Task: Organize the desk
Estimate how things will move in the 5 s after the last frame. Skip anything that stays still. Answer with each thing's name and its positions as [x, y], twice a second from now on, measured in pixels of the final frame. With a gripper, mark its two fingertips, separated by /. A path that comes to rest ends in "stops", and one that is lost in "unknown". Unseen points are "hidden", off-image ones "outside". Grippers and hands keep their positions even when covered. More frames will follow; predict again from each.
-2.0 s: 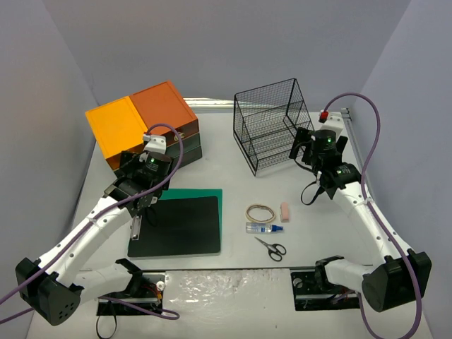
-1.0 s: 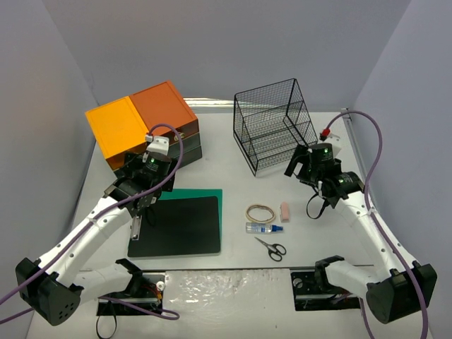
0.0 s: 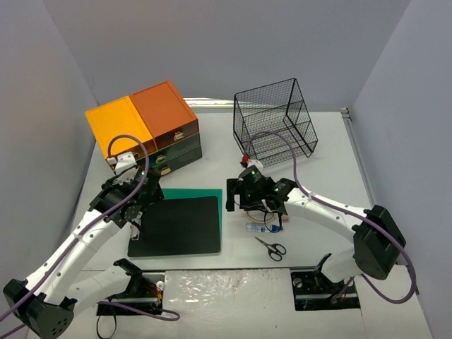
robot's left gripper: [124, 201]/[151, 191] [128, 224]/[149, 206] [134, 231]/[152, 211] [135, 236]/[152, 216] [129, 232]/[146, 210] [121, 233]/[137, 211] [132, 236]/[147, 214] [133, 242]/[146, 219] [121, 241]/[134, 218] [117, 228]/[136, 211] [127, 229]/[147, 213]
robot's right gripper: [227, 206]/[249, 205] [218, 207]/[239, 204] [213, 221]/[232, 220] [207, 236]/[226, 235] [192, 237]/[210, 234] [182, 242]/[200, 236] stops

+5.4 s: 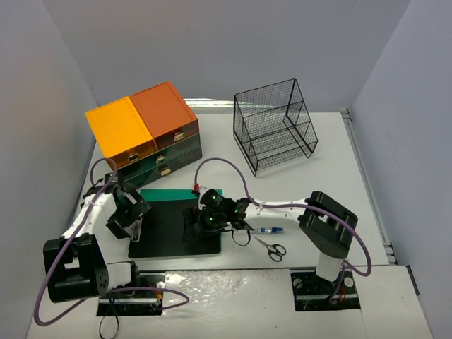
black clipboard: [176, 227] [176, 227] [177, 227] [189, 226] [199, 225] [203, 225] stops
green folder: [179, 220] [179, 220] [179, 220] [191, 218] [201, 217] [204, 217] stops
robot's left gripper: [130, 234]/[148, 217] [123, 236]/[141, 217] [129, 242]/[147, 224] [144, 237]/[164, 222] [155, 233]/[175, 220] [159, 232]/[179, 220] [153, 236]/[173, 221] [152, 244]/[173, 229] [148, 220]/[170, 209] [148, 230]/[167, 222] [154, 230]/[172, 224]
robot's right gripper: [184, 240]/[202, 234] [184, 240]/[202, 234] [185, 240]/[202, 234] [191, 236]/[210, 231] [198, 232]/[217, 229] stops

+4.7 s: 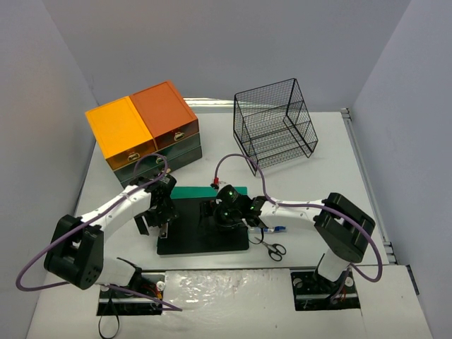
black clipboard: [203, 225] [203, 225] [203, 225] [204, 224] [204, 220] [201, 210] [196, 210] stops
robot's left gripper: [150, 232]/[169, 224] [155, 229]/[172, 223] [160, 227]/[166, 225] [161, 229]/[168, 226] [161, 229]/[166, 227] [164, 214]/[167, 213] [167, 210]/[167, 210] [158, 223]/[167, 219] [150, 231]/[165, 222] [151, 232]/[166, 222] [153, 229]/[167, 219]
robot's right gripper: [198, 232]/[217, 228] [198, 232]/[217, 228] [199, 232]/[217, 228] [199, 232]/[217, 229] [199, 231]/[218, 228] [204, 233]/[224, 227] [208, 228]/[230, 220] [205, 229]/[227, 221] [212, 210]/[234, 206] [210, 213]/[231, 209] [208, 217]/[229, 212]

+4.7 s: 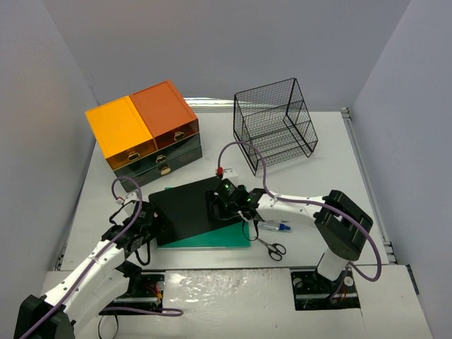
black clipboard: [195, 210] [195, 210] [195, 210] [194, 210] [193, 210] [192, 209] [193, 207] [196, 204] [200, 202] stops
robot's left gripper: [152, 230]/[167, 220] [153, 228]/[167, 217] [154, 227]/[164, 219] [154, 230]/[158, 227] [151, 231]/[155, 227] [149, 222]/[151, 221] [151, 219]/[153, 217] [155, 212]/[157, 210] [158, 205]/[159, 204] stops
robot's right gripper: [209, 215]/[230, 211] [208, 217]/[229, 212] [207, 217]/[227, 212] [206, 217]/[226, 212] [205, 217]/[225, 213] [206, 216]/[227, 210] [193, 224]/[215, 211] [183, 243]/[203, 224] [180, 248]/[197, 230] [180, 241]/[192, 226] [181, 228]/[188, 221]

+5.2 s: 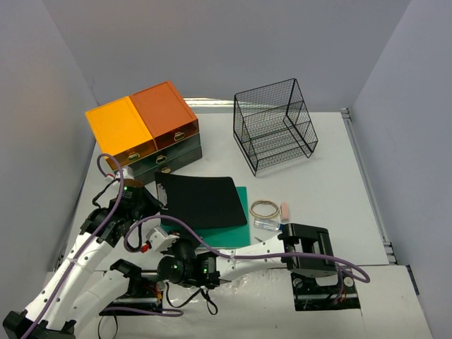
robot's left gripper: [159, 204]/[160, 203] [155, 201]/[166, 193] [154, 206]/[166, 197] [156, 221]/[167, 212] [153, 221]/[165, 211] stops
robot's right gripper: [185, 223]/[185, 223] [187, 221]/[187, 221] [188, 217]/[193, 213] [225, 168]/[240, 167] [231, 185]/[245, 185] [237, 194]/[251, 194] [234, 192]/[247, 193] [233, 196]/[246, 197] [236, 199]/[249, 199] [229, 201]/[242, 200] [228, 200]/[242, 198]

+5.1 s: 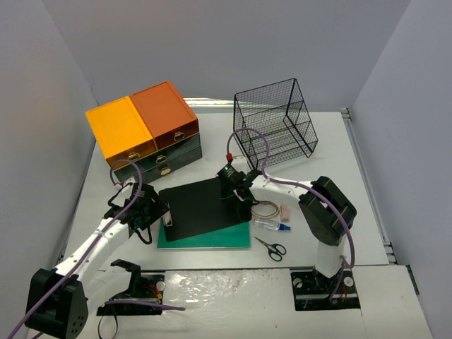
black clipboard: [203, 206] [203, 206] [200, 208] [195, 211] [194, 211] [195, 211] [195, 210] [191, 213] [193, 212] [195, 210] [196, 208]
green folder: [205, 217] [205, 217] [202, 219] [197, 222] stops
robot's left gripper: [152, 217]/[164, 208] [152, 218]/[163, 209] [150, 223]/[161, 214] [148, 225]/[159, 216] [149, 227]/[160, 217] [153, 215]/[163, 205] [154, 210]/[163, 201] [150, 219]/[159, 210] [150, 215]/[155, 211] [154, 207]/[159, 204] [170, 201]/[172, 200]
robot's right gripper: [229, 198]/[243, 197] [231, 195]/[245, 194] [229, 197]/[242, 195] [222, 203]/[235, 200] [222, 203]/[235, 201] [222, 205]/[235, 202] [221, 208]/[234, 204] [217, 208]/[229, 203] [217, 208]/[230, 203] [218, 207]/[231, 202] [214, 208]/[226, 203]

